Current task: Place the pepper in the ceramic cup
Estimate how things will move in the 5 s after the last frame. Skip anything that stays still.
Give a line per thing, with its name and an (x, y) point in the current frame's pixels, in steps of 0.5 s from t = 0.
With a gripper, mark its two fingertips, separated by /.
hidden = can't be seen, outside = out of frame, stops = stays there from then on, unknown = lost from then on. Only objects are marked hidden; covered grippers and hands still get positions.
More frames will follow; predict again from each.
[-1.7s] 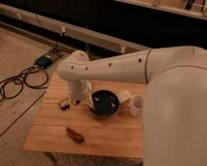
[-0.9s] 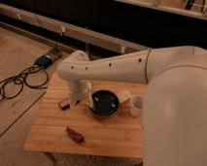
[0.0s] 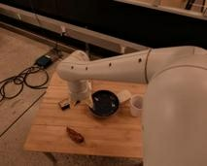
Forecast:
dark red pepper: (75, 135) (75, 135) (75, 135) (75, 135) (75, 135) (75, 135) (76, 135) (76, 135) (77, 133) (85, 121) (93, 109)
robot's right gripper: (73, 109)/(93, 107) (72, 111)/(92, 108) (65, 124)/(84, 115) (65, 135)/(82, 124) (63, 140)/(79, 128) (63, 140)/(79, 128) (64, 140)/(79, 127) (69, 137)/(75, 131) (71, 132)/(72, 131) (71, 120)/(72, 119) (81, 102)/(83, 102)

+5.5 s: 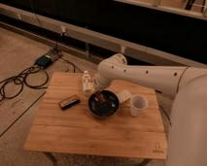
dark red pepper: (101, 97) (110, 93) (119, 88) (128, 86) (135, 91) (137, 96) (137, 100) (137, 102) (138, 105) stops
robot's right gripper: (96, 92)/(97, 92) (108, 85)/(109, 84) (116, 81)/(118, 81) (125, 80)/(127, 80) (133, 85)/(134, 85) (135, 90)/(136, 90) (128, 92)/(142, 92) (126, 94)/(146, 94) stops

